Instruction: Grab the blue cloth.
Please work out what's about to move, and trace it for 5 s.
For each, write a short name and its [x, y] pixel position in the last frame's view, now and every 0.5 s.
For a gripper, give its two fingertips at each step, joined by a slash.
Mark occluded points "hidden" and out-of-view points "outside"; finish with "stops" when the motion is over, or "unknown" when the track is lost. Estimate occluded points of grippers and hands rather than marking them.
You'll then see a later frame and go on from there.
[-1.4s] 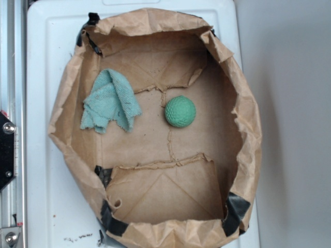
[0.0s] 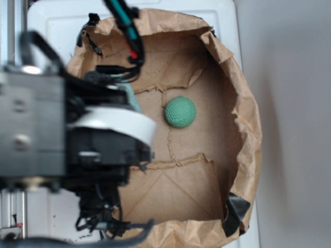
light blue cloth: [110, 102] [110, 102] [110, 102] [110, 102] [110, 102] [110, 102] [110, 102] [110, 102] [111, 103] [112, 108] [113, 117]
robot's right gripper: [131, 98]/[131, 163] [178, 89]/[173, 145] [172, 72]/[166, 124] [179, 53]/[174, 107] [168, 58]/[161, 108] [168, 58]/[160, 108] [163, 58]/[155, 107] [156, 57]/[146, 103] [159, 70]/[155, 98] [154, 80]/[153, 93] [152, 79]/[150, 94]

